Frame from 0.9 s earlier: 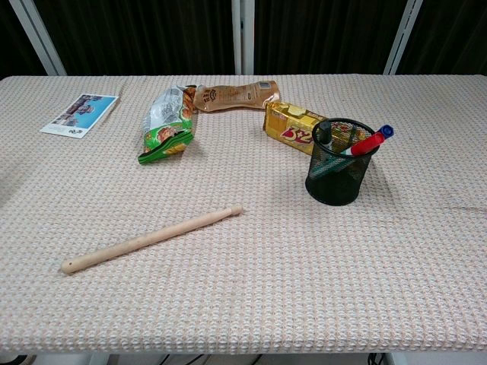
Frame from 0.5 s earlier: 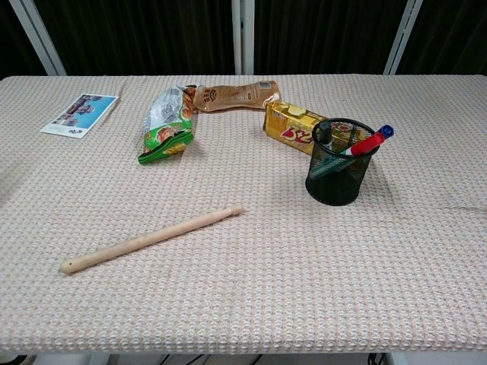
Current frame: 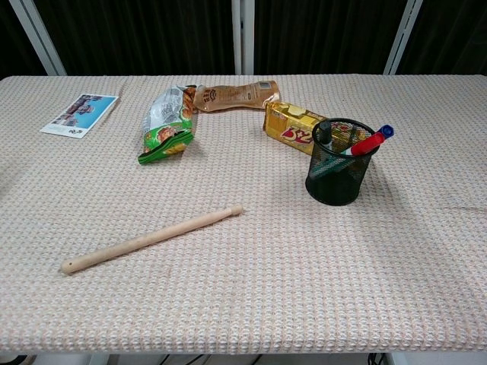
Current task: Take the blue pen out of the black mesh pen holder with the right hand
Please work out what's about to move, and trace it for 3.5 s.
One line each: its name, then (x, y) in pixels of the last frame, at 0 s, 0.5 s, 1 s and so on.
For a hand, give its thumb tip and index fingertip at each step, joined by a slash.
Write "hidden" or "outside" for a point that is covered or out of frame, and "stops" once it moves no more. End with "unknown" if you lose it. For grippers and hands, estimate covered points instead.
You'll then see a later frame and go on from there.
blue-capped white marker pen: (352, 151) (352, 151) (352, 151) (352, 151) (352, 151) (357, 139) (428, 38) (455, 120)
right robot hand: outside (396, 151)/(362, 97) (380, 152)/(355, 111) (379, 148)/(369, 124) (379, 144)/(375, 129) (383, 131)/(379, 116) (458, 33)/(459, 18) (478, 116)/(476, 103)

